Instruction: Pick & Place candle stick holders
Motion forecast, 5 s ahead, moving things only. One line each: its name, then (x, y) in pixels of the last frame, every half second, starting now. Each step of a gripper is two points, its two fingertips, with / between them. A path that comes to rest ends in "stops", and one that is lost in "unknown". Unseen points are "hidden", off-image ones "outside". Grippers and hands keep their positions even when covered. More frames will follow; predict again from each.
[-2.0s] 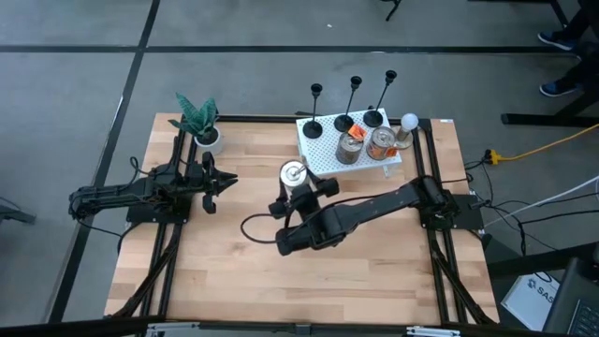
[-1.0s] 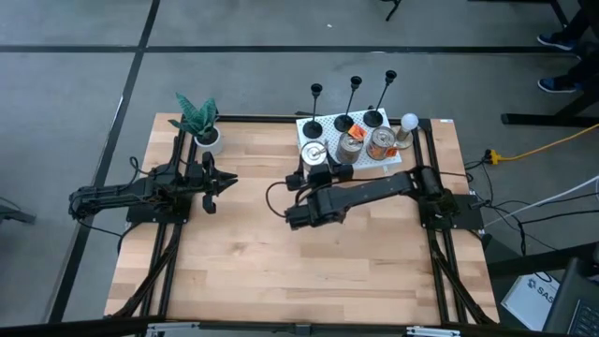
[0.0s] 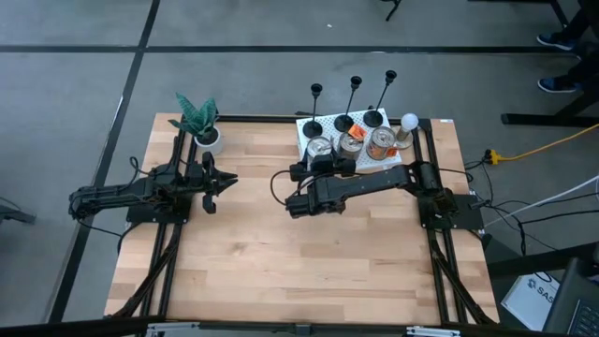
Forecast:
robot's right gripper: (308, 148)/(332, 146) (307, 147)/(333, 145) (306, 146)/(333, 143) (304, 148)/(332, 142) (298, 159)/(326, 151) (288, 173)/(316, 164) (253, 225)/(271, 204) (241, 252)/(243, 219) (243, 286)/(224, 254) (246, 259)/(237, 227) (307, 229)/(303, 200)

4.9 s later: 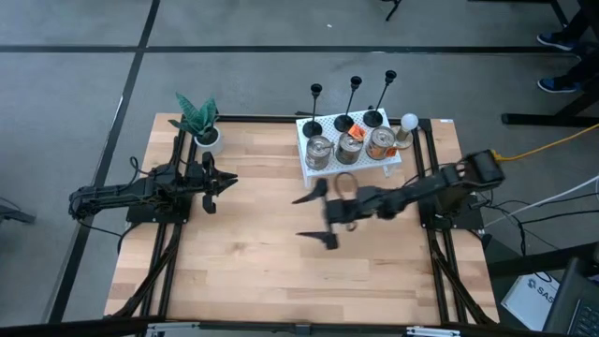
robot's right gripper: (294, 233)/(290, 203) (341, 216)/(340, 187) (355, 210)/(356, 184) (356, 206)/(357, 180) (362, 199)/(364, 173) (366, 196)/(369, 171) stops

